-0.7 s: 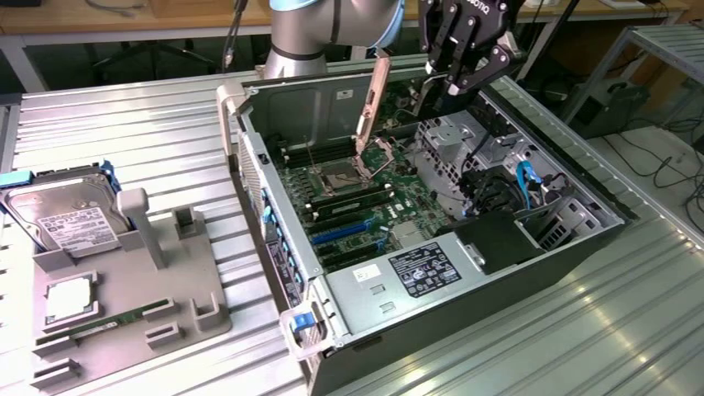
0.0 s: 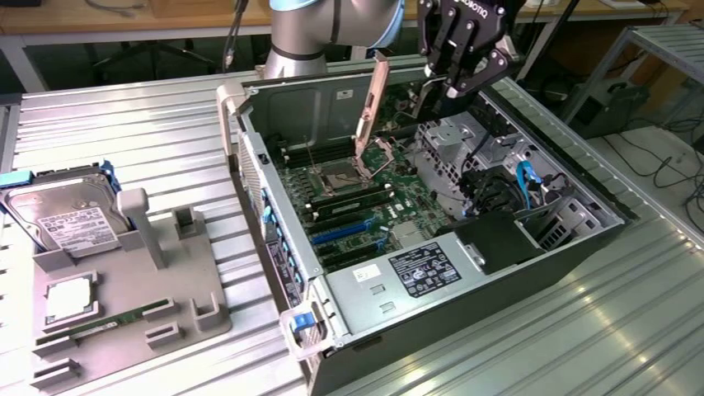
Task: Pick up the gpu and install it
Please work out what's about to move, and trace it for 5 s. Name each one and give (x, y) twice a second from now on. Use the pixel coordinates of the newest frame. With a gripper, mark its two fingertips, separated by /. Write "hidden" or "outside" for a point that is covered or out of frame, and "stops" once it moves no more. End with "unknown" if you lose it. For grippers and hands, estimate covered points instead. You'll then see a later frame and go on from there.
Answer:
graphics card with metal bracket: (410, 105) (410, 107) (409, 109) (408, 112) (407, 115) (405, 118) (404, 121) (402, 127) (400, 133) (399, 139) (397, 142)
gripper: (430, 102)/(439, 111) (429, 103)/(439, 113) (428, 106)/(438, 115) (428, 108)/(437, 117) (427, 110)/(436, 120) (426, 113)/(435, 122) (424, 116)/(433, 125) (422, 121)/(431, 131) (420, 126)/(429, 136) (418, 132)/(427, 141) (416, 136)/(425, 145)

